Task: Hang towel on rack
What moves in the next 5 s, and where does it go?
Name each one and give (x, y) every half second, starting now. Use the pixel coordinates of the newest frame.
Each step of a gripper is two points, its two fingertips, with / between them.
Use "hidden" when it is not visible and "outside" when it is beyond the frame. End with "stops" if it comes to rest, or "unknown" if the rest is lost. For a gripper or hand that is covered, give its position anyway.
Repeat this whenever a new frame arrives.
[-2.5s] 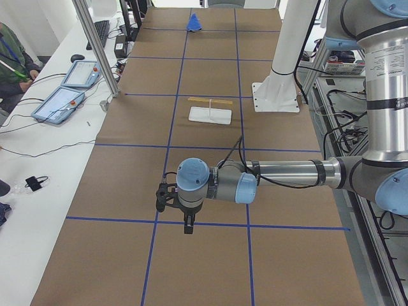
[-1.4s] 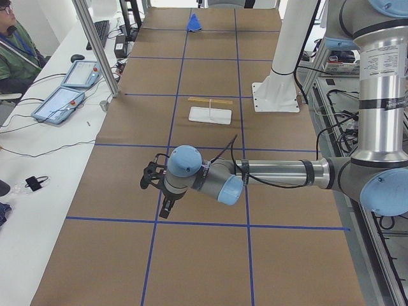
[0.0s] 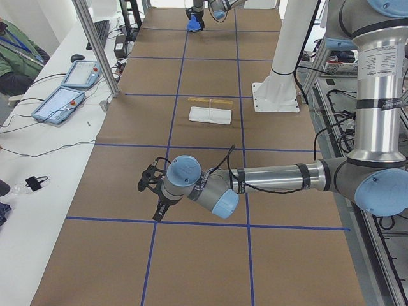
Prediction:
blue towel: (194, 24) (194, 25) (193, 24) (192, 24) (191, 23) (191, 24) (191, 24) (188, 30) (184, 36) (182, 40) hidden
robot's left gripper: (158, 214)/(169, 194) (158, 214)/(169, 194) (159, 214)/(170, 193) (159, 213)/(170, 193) (159, 213)/(170, 193) (159, 212)/(170, 192) (152, 204)/(164, 184) (140, 167)/(148, 146) (143, 124)/(144, 104) (155, 99)/(148, 81) (163, 84)/(153, 70)
robot's right gripper: (203, 29)/(199, 21) (203, 29)/(199, 22) (203, 29)/(200, 24) (201, 27)/(201, 27) (199, 24)/(199, 24) (195, 16)/(195, 16) (194, 11)/(194, 11) (192, 10)/(192, 10) (187, 15)/(187, 15) (183, 25)/(183, 25) (182, 34)/(182, 34)

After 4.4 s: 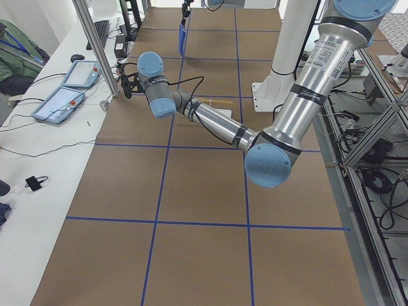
blue towel: (182, 40) hidden hidden hidden hidden hidden (187, 67) (186, 70) (186, 73) (186, 73) (189, 75)
robot's left gripper: (151, 105)/(146, 87) (160, 87)/(150, 72) (175, 79)/(164, 67) (184, 70)/(171, 61) (184, 63)/(170, 55) (188, 62)/(174, 56) (187, 62)/(176, 57) (182, 59)/(181, 59) (182, 58)/(182, 58) (182, 57)/(182, 56) (190, 55)/(189, 55)
robot's right gripper: (184, 22)/(184, 22) (182, 32)/(182, 32) (181, 40)/(181, 40) (181, 44)/(181, 44) (184, 48)/(184, 48) (185, 50)/(185, 50) (185, 51)/(185, 51) (186, 52)/(186, 51) (187, 51)/(187, 50) (190, 45)/(191, 40) (186, 42)/(188, 36)

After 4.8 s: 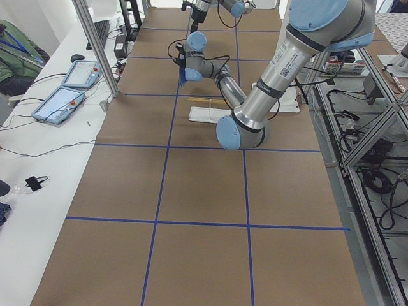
blue towel: (186, 72) (192, 77) (199, 83) (203, 89) (200, 94) (203, 92) (207, 90) (208, 90) (207, 93) (204, 100) (202, 105)
robot's left gripper: (184, 54)/(184, 54) (198, 56)/(198, 56) (207, 65)/(206, 65) (200, 76)/(200, 75) (194, 91)/(194, 90) (195, 95)/(195, 95) (204, 82)/(204, 82) (213, 74)/(213, 74) (203, 80)/(203, 80) (200, 99)/(200, 98) (199, 112)/(200, 108)
robot's right gripper: (189, 43)/(190, 38) (182, 43)/(183, 36) (177, 40)/(177, 32) (177, 32)/(175, 24) (179, 28)/(175, 21) stops

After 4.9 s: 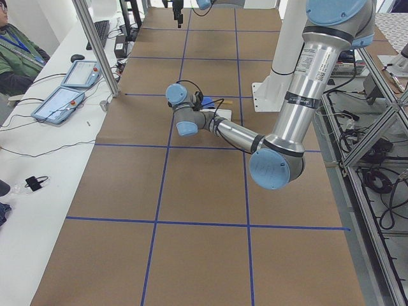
robot's left gripper: (201, 109)/(201, 108) (189, 118)/(194, 104) (166, 126)/(173, 111) (150, 147)/(160, 136) (145, 160)/(159, 152) (164, 186)/(174, 170) (170, 209)/(179, 188) (177, 216)/(184, 194) (179, 217)/(185, 194) (177, 213)/(185, 190) (177, 213)/(185, 191)
robot's right gripper: (180, 27)/(176, 19) (180, 27)/(176, 19) (179, 25)/(176, 18) (179, 25)/(176, 18) (180, 25)/(176, 18) (180, 23)/(177, 16) (182, 9)/(181, 1) (196, 2)/outside (200, 2)/outside stops

